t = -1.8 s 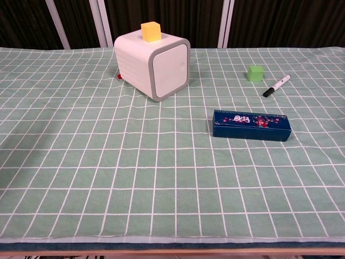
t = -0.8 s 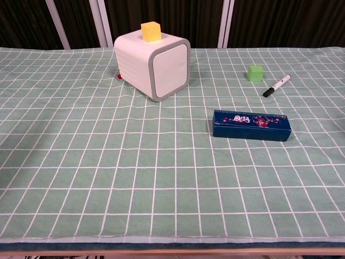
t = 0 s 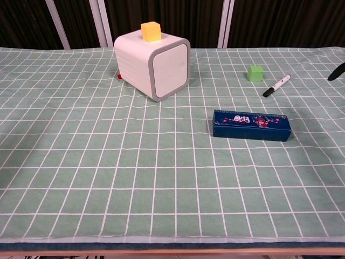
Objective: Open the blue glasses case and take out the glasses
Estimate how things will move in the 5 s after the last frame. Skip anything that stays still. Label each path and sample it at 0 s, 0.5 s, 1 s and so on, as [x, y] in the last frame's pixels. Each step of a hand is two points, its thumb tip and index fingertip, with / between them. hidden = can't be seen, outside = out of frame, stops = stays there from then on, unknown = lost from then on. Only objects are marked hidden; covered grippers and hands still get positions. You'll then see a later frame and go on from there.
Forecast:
robot hand: [344, 119]/[329, 79] [288, 120]/[272, 91] [249, 118]/[242, 97] [237, 121]/[232, 102] [231, 123]/[226, 104] [226, 126]/[222, 107] [224, 130]/[220, 110] [225, 129]/[220, 111] [229, 130]/[222, 113] stops

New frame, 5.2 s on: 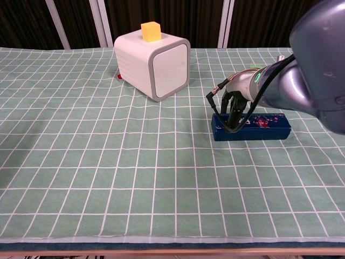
blue glasses case: [251, 127] [250, 128] [247, 127] [250, 133] [255, 133] [259, 131] [258, 128] [257, 128] [257, 128] [256, 127] [256, 126]
robot hand: [229, 131]/[223, 115] [227, 132]/[222, 117] [225, 129]/[219, 115] [226, 131]/[220, 117] [229, 130]/[223, 115] [234, 130]/[226, 115] [233, 128]/[225, 113] [236, 126]/[224, 106] [239, 125]/[228, 101] [239, 119]/[231, 99] [240, 107]/[233, 82]

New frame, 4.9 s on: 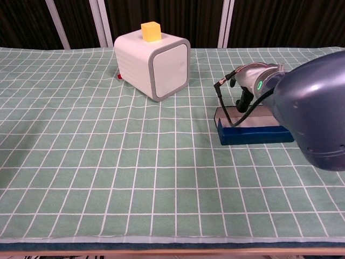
robot hand: [240, 110]/[232, 87] [242, 99]/[239, 63] [256, 102]/[251, 67] [257, 108]/[255, 71] [258, 100]/[261, 64] [269, 97]/[274, 63] [283, 117]/[274, 89] [307, 138]/[288, 101] [331, 159]/[307, 118] [344, 182]/[315, 137] [330, 183]/[304, 137]

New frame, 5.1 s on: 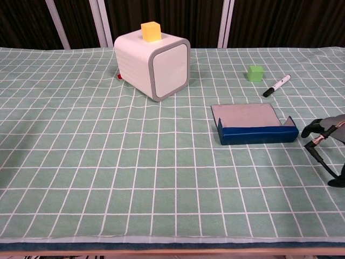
blue glasses case: [253, 124] [252, 124] [250, 122] [250, 121] [250, 121] [246, 118] [239, 116] [226, 116] [213, 117] [209, 117] [209, 117]
thin-framed glasses: hidden hidden hidden hidden hidden [257, 122] [251, 119] [240, 115] [227, 113] [223, 113] [222, 113]
robot hand: [328, 183]/[302, 137] [315, 180]/[295, 137] [308, 165]/[296, 131] [302, 154]/[294, 124] [289, 140]/[287, 111] [282, 122]/[284, 95] [274, 111]/[279, 85] [258, 107]/[265, 81] [241, 105]/[247, 78] [237, 103]/[237, 68] [250, 120]/[236, 78]

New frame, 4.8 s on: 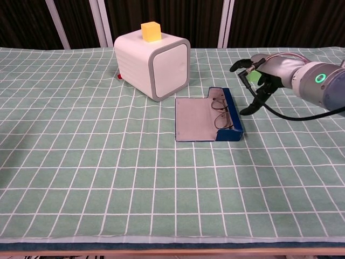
blue glasses case: [209, 117] [209, 117] [209, 117] [209, 117] [209, 117] [209, 119] [215, 123] [224, 125] [231, 127] [235, 126] [242, 124]
thin-framed glasses: [222, 113] [222, 113] [222, 113] [222, 113] [222, 113] [222, 114] [227, 115] [231, 114] [234, 113] [235, 112] [237, 110]
robot hand: [240, 113]/[231, 71] [270, 134]/[246, 91] [265, 154]/[239, 111] [253, 163]/[226, 121] [255, 166]/[229, 126] [260, 169]/[235, 130] [275, 167]/[250, 128] [282, 159]/[261, 123] [286, 150]/[268, 118] [286, 144]/[271, 115] [286, 139]/[272, 112]

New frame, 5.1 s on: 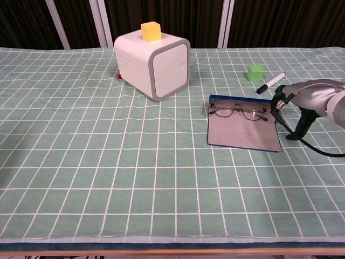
robot hand: [286, 138]/[273, 111] [281, 134]/[269, 109] [271, 122]/[259, 92] [268, 104]/[257, 73] [251, 96]/[244, 73] [241, 99]/[238, 81] [235, 102]/[233, 90] [234, 105]/[233, 96] stops

